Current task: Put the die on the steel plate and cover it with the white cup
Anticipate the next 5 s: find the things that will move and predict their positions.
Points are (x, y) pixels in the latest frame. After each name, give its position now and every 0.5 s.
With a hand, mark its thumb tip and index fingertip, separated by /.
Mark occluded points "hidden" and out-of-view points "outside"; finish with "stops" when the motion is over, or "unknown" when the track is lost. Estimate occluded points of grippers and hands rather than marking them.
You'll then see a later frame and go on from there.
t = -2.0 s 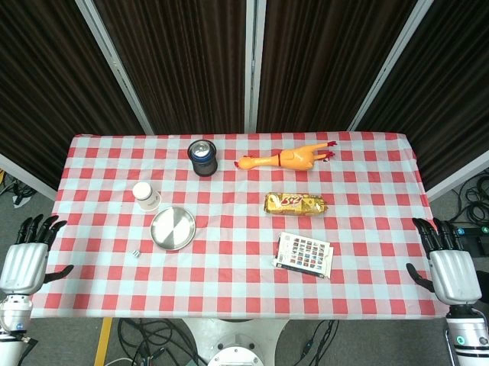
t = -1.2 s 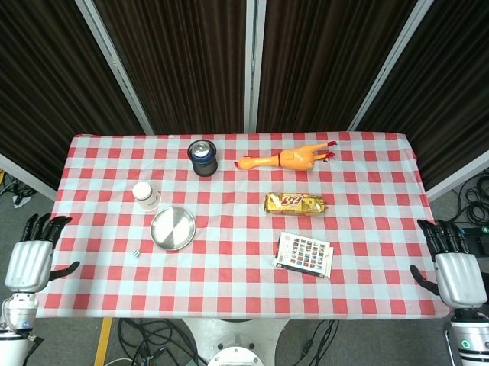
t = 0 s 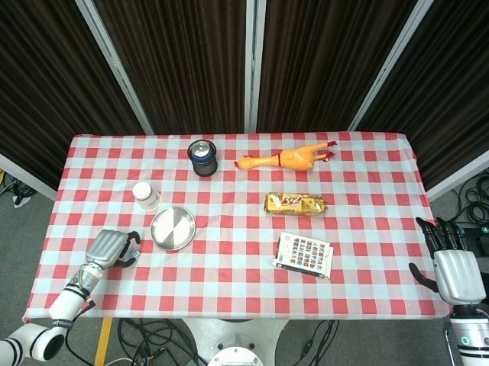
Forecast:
small white die: (136, 253) (137, 252) (142, 241) (167, 229) (180, 223) (180, 226) (180, 226) (180, 226) (180, 226) hidden hidden
white paper cup: (146, 197) (146, 197) (146, 197) (146, 197) (146, 197) (146, 197) (146, 197) (148, 197) (162, 201) (181, 221) (174, 222)
left robot hand: (135, 259)/(139, 242) (137, 258)/(140, 247) (143, 246)/(145, 236) (165, 235)/(168, 222) (157, 229)/(160, 203) (131, 206)/(124, 180) (144, 202)/(136, 176) (149, 203)/(143, 183) (162, 208)/(159, 187) (180, 228)/(180, 206) (173, 229)/(171, 208)

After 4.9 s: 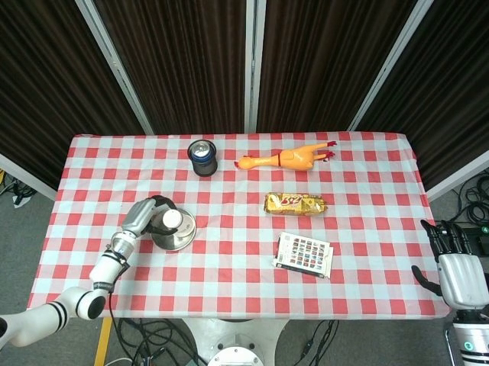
white paper cup: (177, 223) (164, 220) (168, 226) (172, 231) (167, 227) (164, 223) (159, 220) (163, 226) (167, 229) (160, 223) (144, 194)
left robot hand: (176, 230)/(175, 209) (164, 227)/(161, 206) (168, 234)/(166, 212) (172, 239)/(170, 217) (167, 234)/(165, 213) (163, 231)/(161, 210) (158, 227)/(155, 206) (163, 233)/(161, 212) (167, 238)/(165, 216) (160, 230)/(157, 208) (144, 201)/(138, 181)

